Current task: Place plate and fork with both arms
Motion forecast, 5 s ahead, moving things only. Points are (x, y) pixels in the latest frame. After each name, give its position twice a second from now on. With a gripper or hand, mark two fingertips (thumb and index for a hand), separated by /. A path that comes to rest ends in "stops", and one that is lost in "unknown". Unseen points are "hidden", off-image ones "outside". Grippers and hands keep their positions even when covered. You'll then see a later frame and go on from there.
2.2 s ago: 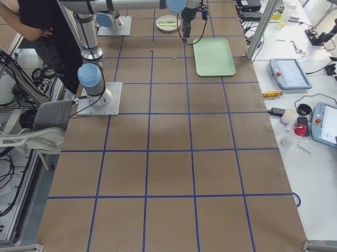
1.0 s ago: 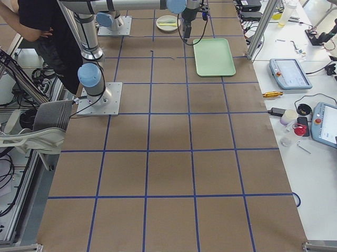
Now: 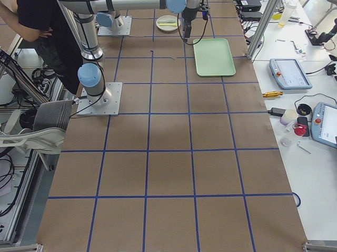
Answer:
white round plate: (168, 23) (168, 23) (168, 23) (168, 23) (168, 23) (168, 23) (169, 22) (169, 22) (179, 21) (190, 20) (205, 29)
yellow plastic fork: (168, 24) (168, 24) (168, 24) (168, 24) (168, 24) (168, 24) (169, 23) (169, 23) (178, 22) (189, 21) (204, 31)
pale green spoon: (167, 22) (167, 22) (167, 22) (167, 22) (167, 22) (167, 22) (167, 21) (168, 21) (177, 20) (188, 18) (203, 28)
human hand: (52, 29)/(52, 34) (53, 29)/(52, 34) (53, 29)/(52, 34) (53, 29)/(52, 35) (53, 29)/(52, 35) (52, 27)/(52, 32) (49, 21)/(48, 26) (46, 14)/(45, 19) (44, 13)/(43, 17) stops
robot's left gripper: outside/(181, 5) outside/(181, 4) outside/(182, 3) outside/(181, 1) (171, 1)/(174, 6) (165, 11)/(167, 15) (164, 14)/(166, 18) (165, 16)/(166, 16) (171, 10)/(171, 10) (182, 10)/(182, 10) (197, 21)/(197, 21)

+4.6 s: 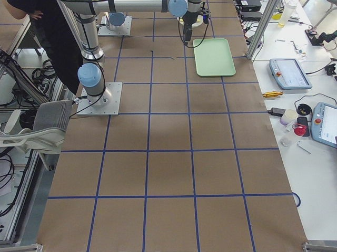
white round plate: (191, 19) (206, 30) (214, 40) (216, 50) (215, 55) stops
yellow plastic fork: (191, 21) (206, 32) (213, 42) (215, 53) (214, 57) stops
pale green spoon: (190, 18) (204, 29) (211, 39) (213, 49) (212, 53) stops
human hand: (43, 13)/(41, 17) (45, 11)/(43, 16) (46, 9)/(45, 15) (48, 9)/(47, 13) stops
robot's left gripper: (183, 11)/(183, 11) (199, 22)/(199, 23) (210, 37)/(210, 37) (210, 45)/(210, 45) (207, 48)/(207, 48) (207, 42)/(211, 44) (202, 17)/(204, 23) (195, 1)/(195, 8) (192, 2)/(192, 8) stops
robot's right gripper: (185, 35)/(185, 45) (185, 35)/(185, 45) (184, 35)/(185, 45) (184, 35)/(185, 45) (185, 35)/(186, 45) (194, 36)/(195, 46) (210, 41)/(211, 51) (215, 48)/(215, 56) (213, 52)/(213, 58) (212, 54)/(212, 59) (211, 54)/(211, 60)

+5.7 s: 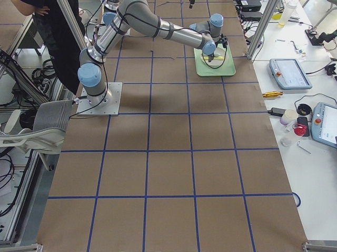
yellow plastic fork: (213, 58) (213, 58) (214, 57) (214, 60) (214, 64) (215, 68) stops
robot's left gripper: (191, 2)/(191, 8) (191, 2)/(191, 8) (191, 2)/(191, 8) (192, 1)/(192, 8) (192, 1)/(192, 8) (192, 2)/(192, 8) (192, 1)/(192, 8) outside/(192, 5) outside/(189, 6) outside/(187, 4) outside/(185, 2)
robot's right gripper: (209, 56)/(210, 61) (209, 57)/(209, 62) (209, 57)/(210, 60) (212, 53)/(212, 56) (214, 59)/(215, 62) (211, 68)/(211, 70) (210, 65)/(211, 72) (207, 55)/(209, 65) (194, 44)/(196, 53) (185, 35)/(186, 44) (182, 30)/(184, 40)

